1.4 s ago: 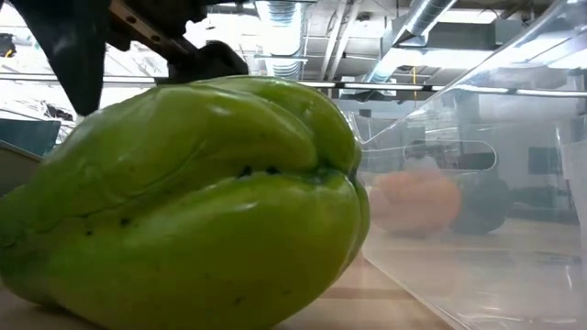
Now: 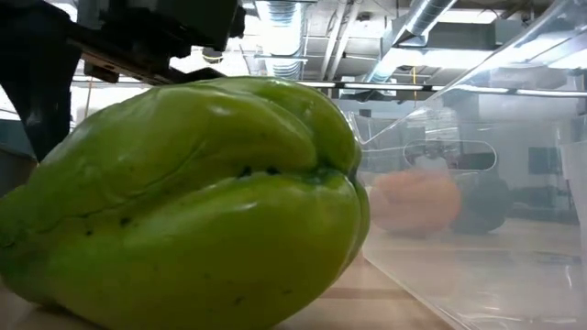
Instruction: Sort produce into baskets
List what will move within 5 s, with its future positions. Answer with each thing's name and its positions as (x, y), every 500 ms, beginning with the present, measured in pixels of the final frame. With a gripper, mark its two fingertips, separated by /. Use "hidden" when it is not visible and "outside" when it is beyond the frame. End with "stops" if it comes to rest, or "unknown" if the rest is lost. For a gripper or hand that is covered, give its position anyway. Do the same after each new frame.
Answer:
robot's left gripper: (157, 188)/(60, 185) (171, 202)/(87, 204) (169, 204)/(113, 206) (177, 187)/(140, 182) (269, 119)/(258, 118) (253, 138)/(251, 139) (240, 142)/(240, 144) (241, 136)/(243, 142) (246, 139)/(248, 143) (248, 140)/(250, 144) (243, 140)/(245, 145)
robot's right gripper: outside outside outside (403, 16)/(388, 38) (406, 71)/(403, 81) (401, 116)/(400, 119) (380, 143)/(389, 145) (367, 169)/(388, 171) (365, 168)/(389, 171) (364, 167)/(390, 171) (352, 160)/(385, 164)

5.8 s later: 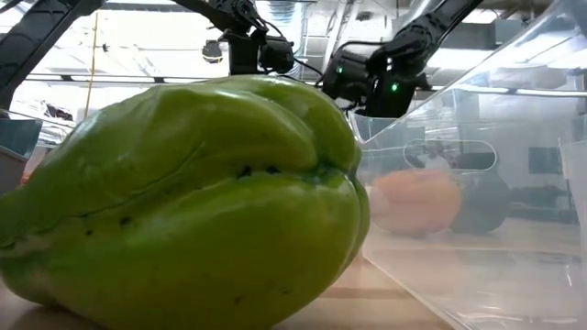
robot's left gripper: (242, 140)/(245, 145) (242, 140)/(246, 145) (236, 131)/(236, 134) (221, 93)/(226, 90) (190, 74)/(195, 66) (182, 93)/(188, 80) (187, 95)/(191, 83) (187, 96)/(191, 84) (183, 89)/(177, 69) (177, 88)/(170, 64) (172, 86)/(154, 49)
robot's right gripper: (336, 191)/(373, 198) (339, 203)/(366, 208) (345, 183)/(368, 188) (324, 124)/(342, 134) (278, 109)/(294, 122) (261, 118)/(277, 131) (264, 123)/(279, 137) (262, 123)/(281, 139) (265, 100)/(286, 118) (274, 48)/(293, 68) outside/(291, 28)

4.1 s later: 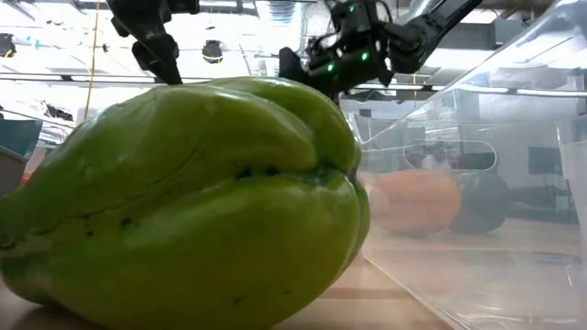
squat orange fruit: (72, 194) (72, 194) (72, 194) (72, 194) (72, 194) (69, 195) (61, 197) (60, 195) (104, 126) (119, 59) (71, 53)
robot's left gripper: (182, 89)/(174, 68) (176, 87)/(166, 61) (172, 84)/(154, 42) (181, 81)/(159, 27) (145, 164)/(100, 147) (132, 184)/(75, 175) (121, 197)/(58, 194) (113, 196)/(67, 195) (137, 142)/(98, 131) (145, 63)/(117, 54) (94, 59)/(81, 50)
robot's right gripper: (267, 91)/(287, 108) (276, 38)/(294, 59) outside/(290, 23) outside outside outside outside stops

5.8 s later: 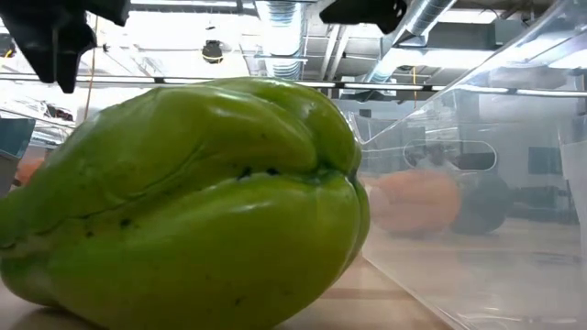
squat orange fruit: (51, 182) (49, 194) (47, 192) (43, 187) (37, 185) (32, 186) stops
squat orange fruit: (415, 202) (415, 202) (415, 202) (415, 202) (419, 202) (424, 202) (367, 153) (267, 71) (177, 71) (126, 92) (114, 101)
robot's left gripper: (70, 92)/(50, 83) (83, 91)/(63, 79) (88, 91)/(70, 81) (95, 90)/(78, 81) (98, 90)/(81, 80) (99, 90)/(83, 79) (100, 89)/(84, 78) (116, 79)/(100, 61) (123, 47)/(110, 19) (130, 43)/(122, 19) (135, 42)/(129, 22)
robot's right gripper: outside/(328, 21) outside/(326, 27) outside/(340, 43) (385, 92)/(413, 129) (379, 140)/(408, 165) (393, 200)/(425, 211) (398, 204)/(423, 213) (247, 59)/(273, 94) (164, 45)/(186, 78) (110, 70)/(135, 99) (104, 70)/(131, 104)

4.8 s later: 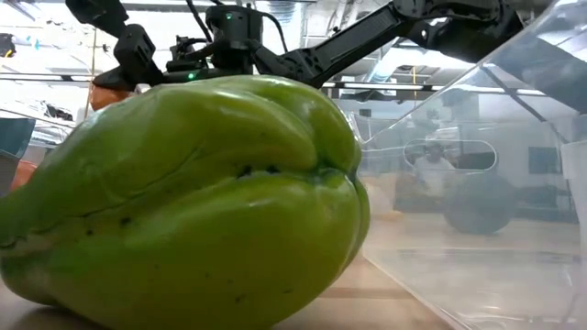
robot's left gripper: (135, 42)/(129, 22) (135, 42)/(129, 22) (134, 42)/(129, 21) (146, 54)/(148, 36) (172, 108)/(180, 100) (185, 159)/(196, 161) (176, 188)/(184, 197) (174, 196)/(180, 205) (175, 198)/(179, 203) (181, 189)/(183, 192) (187, 109)/(184, 106)
robot's right gripper: (106, 73)/(130, 104) (96, 62)/(125, 103) (121, 44)/(145, 84) (233, 54)/(242, 78) (311, 68)/(316, 90) (337, 75)/(342, 99) (335, 79)/(339, 102) (335, 79)/(339, 102) (335, 79)/(339, 103) (335, 79)/(339, 103) (339, 83)/(343, 106)

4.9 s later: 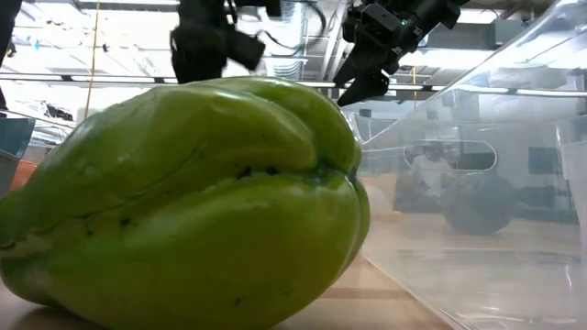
robot's left gripper: (197, 128)/(196, 127) (90, 59)/(76, 47) outside outside outside outside outside outside outside outside outside
robot's right gripper: (336, 81)/(341, 104) (339, 83)/(343, 106) (341, 85)/(350, 111) (341, 83)/(349, 110) (341, 83)/(349, 110) (345, 86)/(353, 112) (374, 112)/(383, 131) (384, 135)/(390, 146) (383, 170)/(397, 173) (386, 186)/(399, 189) (384, 211)/(398, 210)

